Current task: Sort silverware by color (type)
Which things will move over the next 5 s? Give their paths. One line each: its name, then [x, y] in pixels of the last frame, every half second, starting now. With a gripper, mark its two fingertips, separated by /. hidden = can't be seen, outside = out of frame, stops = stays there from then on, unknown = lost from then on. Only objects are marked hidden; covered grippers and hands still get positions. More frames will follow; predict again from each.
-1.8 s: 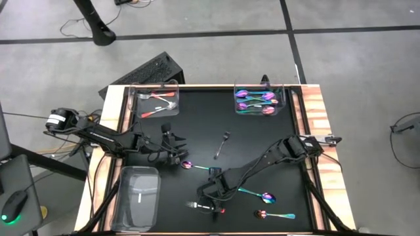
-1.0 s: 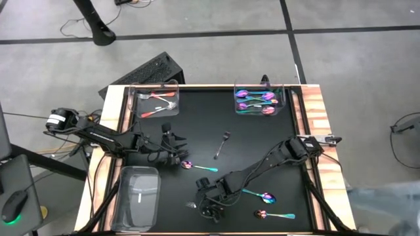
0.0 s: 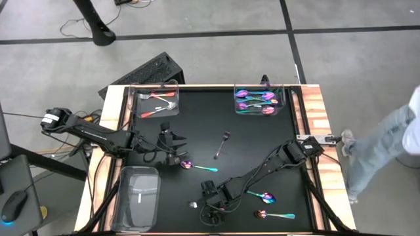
orange-handled fork: [207, 207] [211, 196] [214, 174] [213, 153] [213, 139] [213, 127] [213, 125] [213, 125] [196, 112] [180, 100] [169, 97]
left gripper: [186, 138]/[187, 144] [185, 138]/[186, 143] [184, 138]/[185, 143] [189, 135]/[190, 140] [198, 128]/[199, 134] [209, 121]/[210, 127] [211, 112]/[212, 121] [212, 118]/[212, 121] [199, 110]/[199, 112] [186, 102]/[186, 104] [175, 98]/[176, 100]
right gripper: [210, 206]/[209, 209] [213, 196]/[212, 198] [214, 173]/[213, 176] [213, 152]/[212, 154] [212, 137]/[211, 139] [211, 123]/[211, 125] [211, 122]/[211, 124] [211, 121]/[211, 124] [214, 116]/[212, 121] [216, 111]/[213, 117] [216, 113]/[212, 119]

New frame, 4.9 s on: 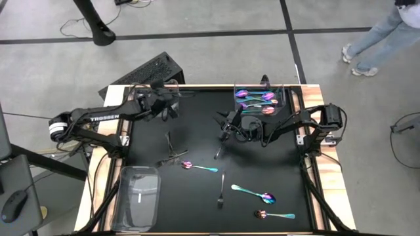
orange-handled fork: [171, 96] [165, 101] [163, 104] stops
left gripper: [177, 98]/[178, 100] [167, 100]/[169, 102] [164, 99]/[169, 104] [172, 94]/[175, 102] [183, 97]/[186, 106] [194, 106]/[195, 115] [195, 115]/[196, 123] [198, 125]/[200, 134] [202, 133]/[203, 141] [202, 133]/[203, 142] [210, 129]/[211, 139]
right gripper: [216, 111]/[213, 117] [215, 118]/[212, 124] [215, 119]/[212, 125] [214, 122]/[212, 127] [215, 119]/[212, 125] [216, 116]/[213, 121] [217, 120]/[214, 125] [223, 136]/[223, 141] [226, 156]/[230, 162] [226, 168]/[232, 174] [228, 169]/[234, 174]

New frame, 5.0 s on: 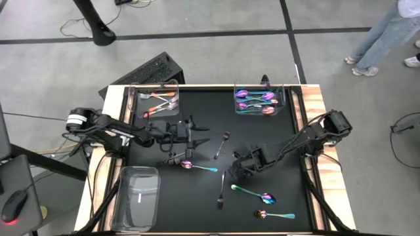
dark metal fork: [222, 146] [222, 146] [222, 146] [222, 146] [222, 146] [221, 144] [219, 139] [217, 134] [211, 133] [201, 135] [181, 148]
left gripper: [210, 129]/[211, 139] [206, 121]/[207, 131] [202, 114]/[204, 122] [196, 113]/[198, 121] [191, 115]/[193, 123] [193, 117]/[195, 125] [200, 121]/[202, 129] [207, 124]/[208, 132] [207, 128]/[207, 133] [194, 133]/[194, 136] [174, 146]/[174, 148]
right gripper: [228, 169]/[234, 174] [229, 163]/[235, 167] [227, 151]/[234, 155] [223, 142]/[229, 146] [220, 142]/[227, 146] [220, 140]/[225, 142] [219, 136]/[222, 139] [217, 132]/[219, 135] [213, 130]/[215, 135] stops

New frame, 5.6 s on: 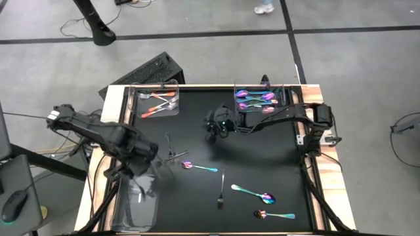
dark metal fork: [155, 172] [146, 187] [144, 194] stops
small iridescent spoon: [199, 167] [199, 167] [199, 167] [199, 167] [203, 163] [227, 144] [251, 121] [261, 101] [254, 104] stops
left gripper: [150, 168]/[148, 170] [143, 183]/[140, 184] [143, 189]/[139, 192] [147, 186]/[139, 191] [155, 174]/[147, 180] [179, 149]/[176, 155] [200, 126]/[201, 133] [208, 113]/[210, 119] [207, 108]/[209, 115] [203, 122]/[205, 129] [193, 125]/[195, 132]
right gripper: [205, 123]/[208, 130] [192, 149]/[194, 157] [195, 162]/[195, 171] [197, 164]/[196, 170] [202, 162]/[202, 165] [226, 142]/[225, 145] [250, 119]/[249, 122] [262, 100]/[260, 103] [257, 105]/[254, 113] [247, 127]/[245, 134] [253, 159]/[250, 166]

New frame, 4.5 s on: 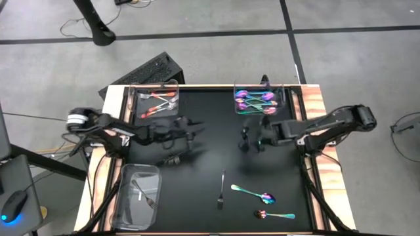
large iridescent spoon: [255, 194] [255, 194] [255, 194] [258, 157] [262, 120] [262, 104] [260, 102] stops
left gripper: [203, 122]/[205, 129] [193, 125]/[195, 132] [183, 128]/[184, 134] [182, 121]/[184, 128] [181, 115]/[184, 121] [180, 112]/[184, 118] [180, 112]/[183, 118] [180, 112]/[183, 118] [182, 117]/[184, 123] stops
right gripper: [247, 127]/[245, 134] [253, 159]/[250, 166] [258, 192]/[255, 197] [260, 155]/[259, 159] [262, 119]/[262, 122] [261, 106]/[263, 110] [259, 109]/[261, 115] [257, 112]/[259, 119] [258, 164]/[260, 171] [269, 193]/[271, 201] [273, 208]/[272, 217]

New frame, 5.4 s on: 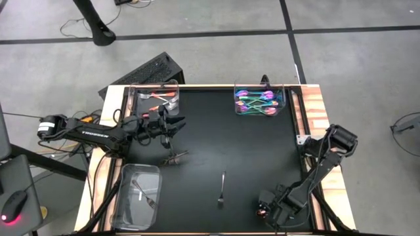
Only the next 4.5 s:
iridescent flower-shaped spoon: [274, 214] [275, 214] [276, 214] [276, 214] [276, 214] [275, 213] [272, 210] [263, 147] [264, 98] [260, 97]
left gripper: [186, 117]/[186, 123] [186, 117]/[187, 123] [187, 119]/[188, 125] [189, 119]/[189, 125] [189, 122]/[190, 129] [190, 125]/[190, 131] [190, 125]/[190, 131] [187, 124]/[188, 130] [181, 122]/[183, 128] [174, 117]/[176, 122]
right gripper: [274, 210]/[273, 218] [276, 211]/[275, 218] [276, 211]/[275, 218] [276, 211]/[275, 218] [275, 212]/[275, 217] [273, 212]/[273, 215] [271, 209]/[271, 212] [261, 146]/[261, 149] [263, 97]/[262, 100] [262, 95]/[260, 101]

